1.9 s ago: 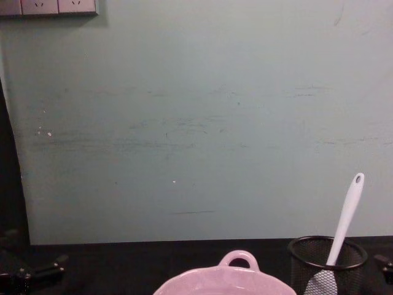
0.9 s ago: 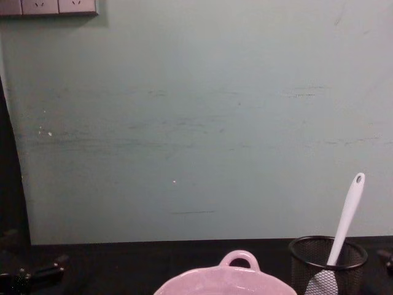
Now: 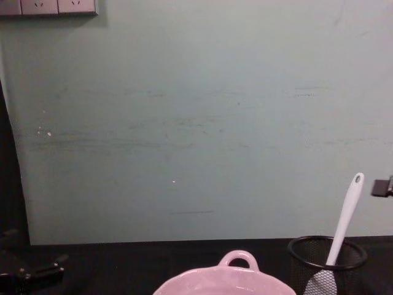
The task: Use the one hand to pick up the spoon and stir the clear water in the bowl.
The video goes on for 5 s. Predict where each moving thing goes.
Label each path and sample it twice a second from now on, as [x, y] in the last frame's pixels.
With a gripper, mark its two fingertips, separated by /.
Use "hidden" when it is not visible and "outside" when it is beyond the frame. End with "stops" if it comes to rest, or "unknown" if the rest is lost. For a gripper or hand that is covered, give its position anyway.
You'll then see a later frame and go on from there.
white silicone spatula spoon: [335, 251] [335, 251] [335, 251] [335, 251] [335, 250] [348, 208] [351, 141] [263, 123] [233, 210] [234, 230] [233, 244]
robot's right gripper: [380, 188]/outside [339, 190]/[372, 209] [329, 190]/[362, 207] [333, 191]/[358, 204] [343, 195]/[352, 200] [352, 176]/[356, 177] [357, 86]/[362, 86] [274, 51]/[279, 51] [231, 147]/[235, 145] [235, 176]/[239, 173] [234, 179]/[238, 176]

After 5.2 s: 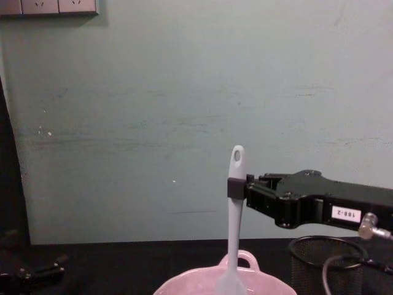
white silicone spatula spoon: [233, 247] [198, 272] [222, 248] [227, 245] [206, 249] [240, 237] [228, 258] [217, 253] [229, 253] [233, 263] [210, 243]
robot's right gripper: [232, 185]/[237, 182] [199, 210]/[203, 207] [214, 187]/[219, 184] [237, 193]/[242, 190] [198, 200]/[204, 197] [236, 175]/[242, 172] [236, 194]/[241, 192] [199, 201]/[205, 199] [249, 183]/[255, 180] [227, 209]/[233, 206] [202, 188]/[208, 185]

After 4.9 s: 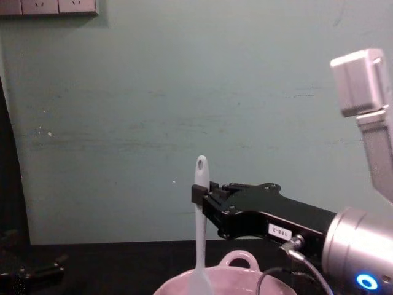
white silicone spatula spoon: [201, 246] [247, 230] [235, 260] [235, 252] [249, 239] [223, 260] [200, 258] [215, 263] [239, 273] [236, 273] [233, 273]
robot's right gripper: [197, 192]/[203, 189] [241, 176]/[247, 173] [231, 203]/[237, 200] [191, 190]/[198, 187] [234, 177]/[240, 175] [230, 203]/[236, 201] [188, 203]/[195, 201] [242, 182]/[248, 180] [232, 215]/[238, 212] [203, 203]/[209, 200] [244, 195]/[250, 192]

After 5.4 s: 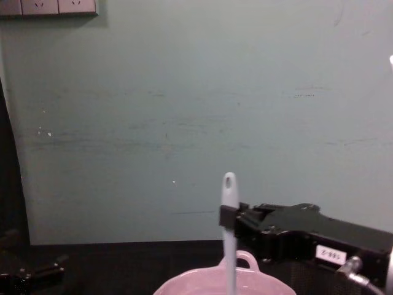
white silicone spatula spoon: [230, 273] [241, 262] [251, 250] [230, 261] [209, 256] [236, 246] [243, 258] [190, 269] [225, 242] [242, 256] [232, 245]
robot's right gripper: [224, 213]/[230, 211] [190, 200]/[196, 197] [239, 183]/[244, 180] [236, 211]/[242, 209] [189, 200]/[195, 197] [234, 184]/[239, 182] [239, 206]/[245, 203] [187, 211]/[193, 209] [222, 188]/[228, 186] [238, 199]/[244, 197] [201, 182]/[207, 180]

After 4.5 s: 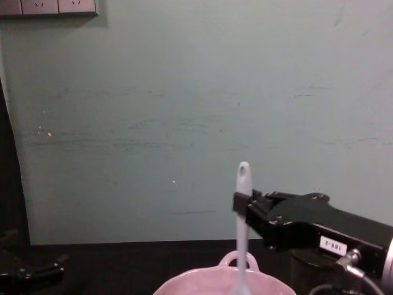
white silicone spatula spoon: [242, 256] [232, 245] [232, 228] [274, 194] [322, 163] [343, 205] [340, 240] [340, 249] [340, 250] stops
robot's right gripper: [238, 199]/[244, 197] [201, 182]/[207, 180] [230, 180]/[236, 178] [272, 150]/[278, 149] [338, 100]/[343, 101] [357, 143]/[362, 145] [353, 185]/[357, 187] [351, 195]/[356, 197] [344, 192]/[358, 198] [336, 189]/[366, 201] [367, 206]/outside

